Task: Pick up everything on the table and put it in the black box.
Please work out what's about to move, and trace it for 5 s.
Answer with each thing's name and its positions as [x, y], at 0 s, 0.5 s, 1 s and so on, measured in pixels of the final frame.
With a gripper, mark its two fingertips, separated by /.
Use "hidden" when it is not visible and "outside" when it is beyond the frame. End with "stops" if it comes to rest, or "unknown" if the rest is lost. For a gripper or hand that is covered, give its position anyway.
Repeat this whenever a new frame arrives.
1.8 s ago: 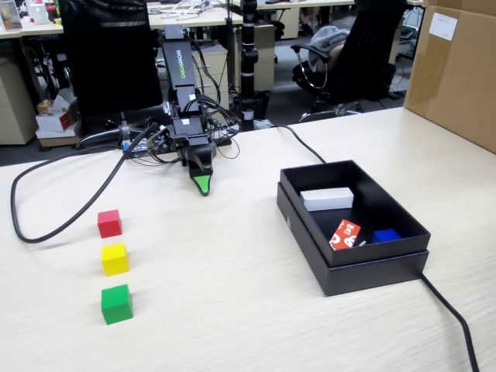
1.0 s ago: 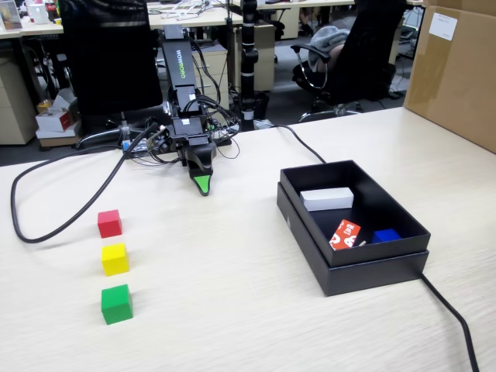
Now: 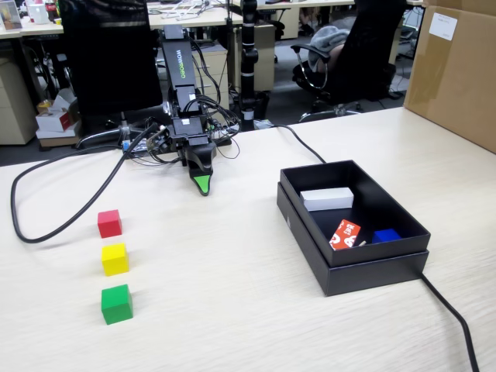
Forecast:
red cube: [109, 223] [109, 223] [109, 223] [109, 223] [109, 223] [109, 223] [109, 223] [112, 222] [199, 145] [262, 151] [312, 163]
black robot gripper: [205, 195]/[208, 172] [205, 195]/[208, 172] [194, 180]/[195, 181] [157, 158]/[155, 160] [121, 183]/[109, 196] [112, 205]/[98, 224] [114, 221]/[107, 241] [114, 224]/[108, 238] [195, 153]/[201, 157] [257, 157]/[268, 163] [306, 162]/[320, 168]

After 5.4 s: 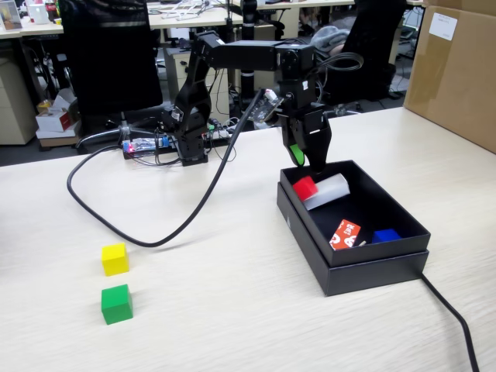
red cube: [305, 188] [330, 226] stops
yellow cube: [115, 260] [115, 260] [115, 260] [115, 260] [115, 260] [147, 232] [227, 173] [295, 154] [318, 190] [309, 206] [303, 207]
small white box: [325, 192] [330, 210] stops
black robot gripper: [300, 165]/[319, 173] [281, 128]/[295, 124] [207, 166]/[212, 167] [131, 231]/[126, 243] [119, 250]/[110, 267] [147, 233]/[145, 245] [224, 177]/[231, 185] [289, 158]/[303, 165] [309, 179]/[328, 184] [283, 160]/[300, 154] [198, 182]/[200, 178]

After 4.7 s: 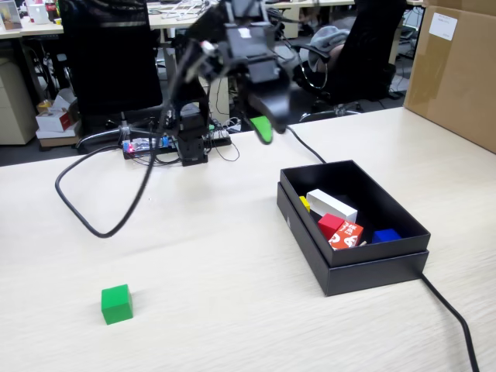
green cube: [117, 304] [117, 304] [117, 304] [117, 304] [117, 304] [115, 298] [138, 262] [216, 181] [281, 168] [308, 191] [310, 209]
black robot gripper: [267, 143]/[281, 132] [152, 207]/[145, 209] [117, 274]/[109, 287] [118, 295]/[109, 312] [116, 296]/[109, 313] [115, 297]/[110, 311] [139, 266]/[137, 277] [215, 188]/[221, 194] [277, 173]/[290, 178] [302, 193]/[319, 200] [284, 167]/[305, 165]

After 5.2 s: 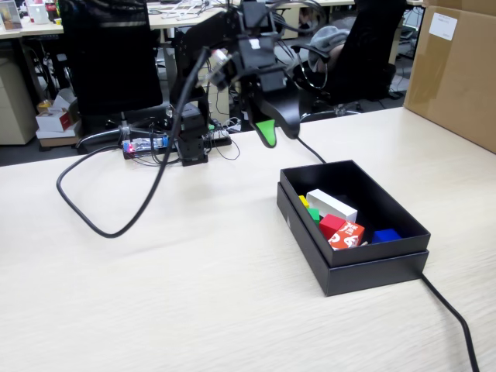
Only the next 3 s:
black robot gripper: [272, 147]/[294, 138] [200, 179]/[212, 180] [206, 196]/[216, 188] [211, 198]/[217, 176] stops

